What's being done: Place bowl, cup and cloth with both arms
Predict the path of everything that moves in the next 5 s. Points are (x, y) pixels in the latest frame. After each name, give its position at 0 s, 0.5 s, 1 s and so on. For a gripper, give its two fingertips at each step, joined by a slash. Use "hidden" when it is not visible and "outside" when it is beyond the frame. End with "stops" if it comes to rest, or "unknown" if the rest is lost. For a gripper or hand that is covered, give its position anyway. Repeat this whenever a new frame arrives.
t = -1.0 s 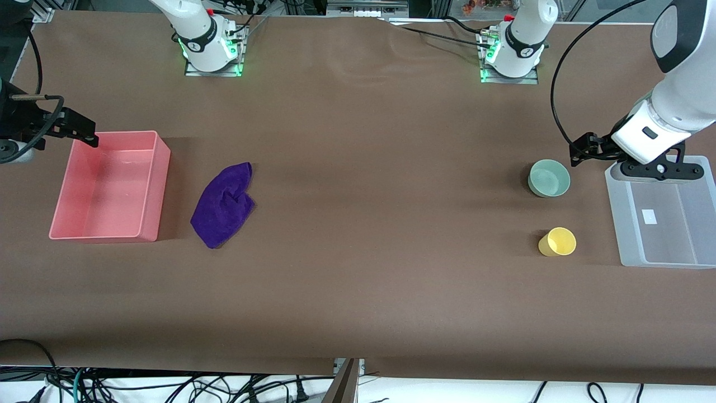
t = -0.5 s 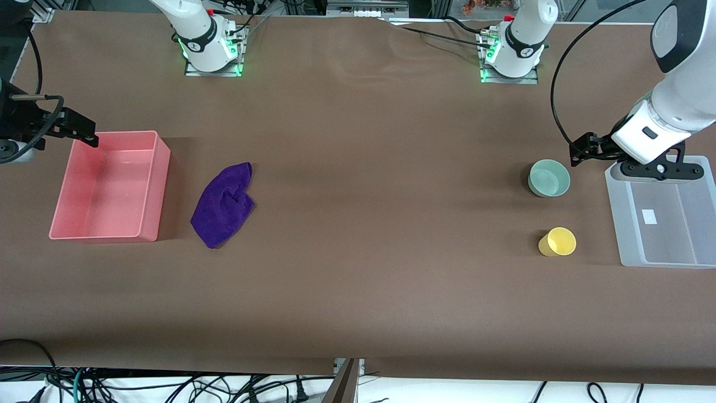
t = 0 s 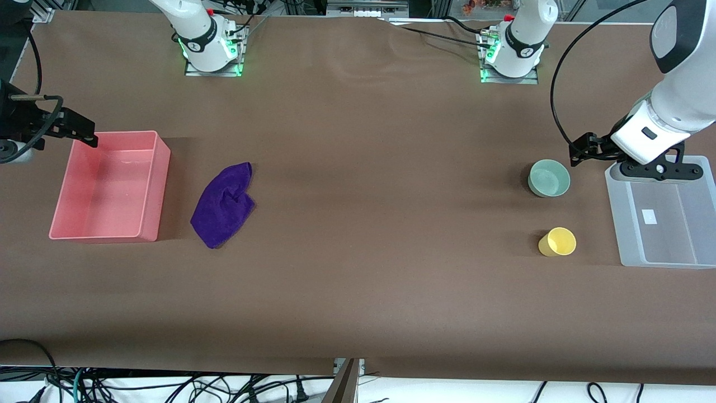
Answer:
purple cloth: (223, 205) (223, 205) (223, 205) (223, 205) (223, 205) (223, 205) (223, 205) (223, 205) (217, 206) (177, 202) (96, 175)
green bowl: (548, 178) (548, 178) (548, 178) (548, 178) (548, 178) (548, 178) (548, 178) (548, 178) (562, 182) (620, 183) (660, 198)
robot's left gripper: (574, 162)/(616, 164) (571, 164)/(613, 166) (575, 165)/(616, 167) (578, 164)/(616, 169) (556, 172)/(588, 183) (547, 174)/(576, 187) (551, 185)/(576, 202) (554, 191)/(563, 198) (573, 191)/(574, 191) (653, 196)/(654, 197) (682, 212)/(682, 213)
robot's right gripper: (45, 145)/(94, 143) (44, 145)/(93, 143) (48, 150)/(97, 147) (80, 166)/(124, 162) (147, 206)/(184, 199) (182, 212)/(214, 207) (197, 209)/(225, 204) (209, 208)/(220, 206) (215, 208)/(215, 208) (158, 192)/(159, 191) (62, 162)/(63, 161)

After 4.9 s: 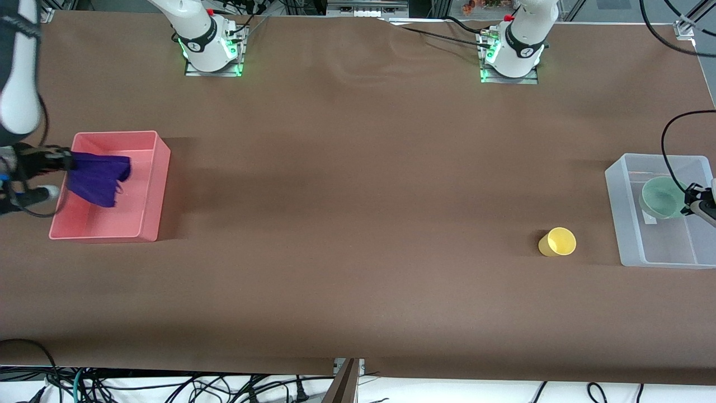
purple cloth: (97, 177) (99, 173) (121, 185) stops
yellow cup: (557, 242) (557, 242) (557, 242) (557, 242) (557, 242) (561, 242) (603, 222) (645, 203) (656, 199) stops
robot's left gripper: (684, 210)/(685, 211) (668, 213)/(675, 217) (661, 212)/(690, 231) (583, 230)/(615, 238) (555, 243)/(573, 247) (569, 246)/(570, 246) (628, 220)/(629, 221) (680, 199)/(681, 199) (669, 203)/(684, 209) (653, 189)/(692, 205) (639, 176)/(683, 192)
robot's right gripper: (72, 165)/(73, 165) (77, 165)/(78, 165) (78, 176)/(91, 172) (68, 168)/(107, 158) (65, 150)/(112, 139) (55, 149)/(103, 138) (40, 149)/(88, 141) stops

